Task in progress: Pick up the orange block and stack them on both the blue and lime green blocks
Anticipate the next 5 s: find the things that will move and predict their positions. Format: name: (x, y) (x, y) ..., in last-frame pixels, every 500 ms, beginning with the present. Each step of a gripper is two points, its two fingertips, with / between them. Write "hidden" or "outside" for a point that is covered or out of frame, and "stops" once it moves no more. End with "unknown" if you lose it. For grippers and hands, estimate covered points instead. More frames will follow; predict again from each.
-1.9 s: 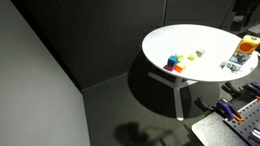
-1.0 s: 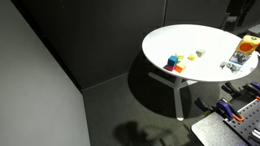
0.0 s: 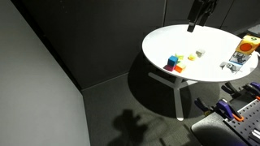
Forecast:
gripper: (202, 26)/(191, 32) (194, 27)/(183, 32) (189, 31)/(180, 36) (188, 34)/(180, 39) (188, 34)/(180, 40) (190, 39)/(181, 45) (189, 46)/(180, 52) (188, 51)/(180, 56) (191, 56)/(183, 61) (191, 60)/(183, 65) (189, 62)/(181, 67)

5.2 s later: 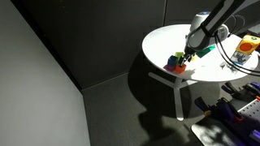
orange block: (180, 67) (180, 67) (180, 67) (181, 65) (183, 62) (185, 57) (185, 53) (184, 50) (181, 49) (179, 50) (178, 51)
gripper: (188, 62)/(181, 67) (187, 63)/(180, 67) (186, 65)/(180, 69) (185, 65)/(181, 68) (188, 60)/(183, 63) (190, 55)/(185, 58) (190, 51)/(185, 54) (188, 48)/(183, 51) (186, 48)/(181, 51) (184, 48)/(179, 51) (182, 50)/(177, 53)

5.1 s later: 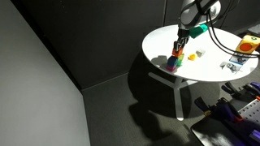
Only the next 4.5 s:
gripper: (182, 50)/(177, 53) (182, 50)/(177, 54) (183, 48)/(175, 53) (184, 45)/(176, 50) (186, 43)/(178, 48) (192, 42)/(184, 47) (200, 43)/(191, 48) (205, 42)/(196, 48) (210, 39)/(201, 45) (213, 37)/(204, 43)

